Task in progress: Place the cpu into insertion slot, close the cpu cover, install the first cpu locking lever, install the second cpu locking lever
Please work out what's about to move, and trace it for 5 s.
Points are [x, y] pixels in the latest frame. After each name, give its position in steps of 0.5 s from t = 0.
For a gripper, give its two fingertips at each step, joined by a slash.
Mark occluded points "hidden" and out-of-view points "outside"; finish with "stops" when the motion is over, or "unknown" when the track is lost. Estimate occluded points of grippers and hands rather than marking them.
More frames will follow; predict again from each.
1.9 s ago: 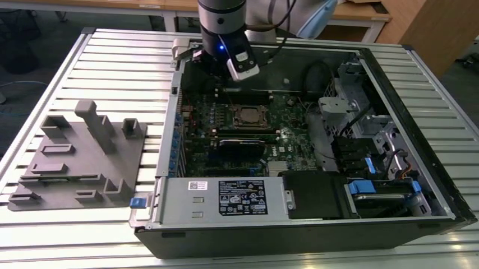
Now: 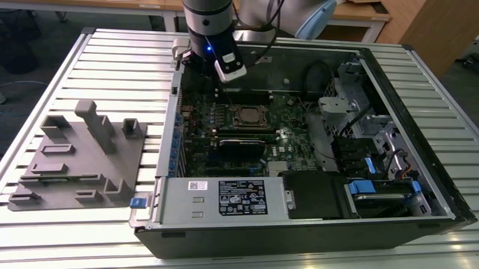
metal CPU locking lever: [227, 93] [227, 93] [228, 93] [228, 93] [229, 93] [234, 94] [239, 95] [243, 96] [245, 97] stops
gripper: [218, 90]/[218, 90] [218, 91]/[218, 91] [219, 93]/[219, 93] [222, 93]/[221, 93] [224, 93]/[224, 93] [228, 93]/[228, 93] [232, 93]/[232, 93] [237, 93]/[236, 93] [239, 93]/[239, 93] stops

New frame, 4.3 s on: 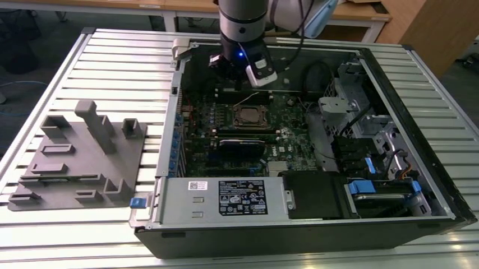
gripper: [240, 93]/[240, 93] [241, 93]/[241, 93] [243, 95]/[242, 95] [244, 96]/[244, 96] [245, 97]/[245, 97] [246, 98]/[245, 98] [247, 98]/[247, 98] stops

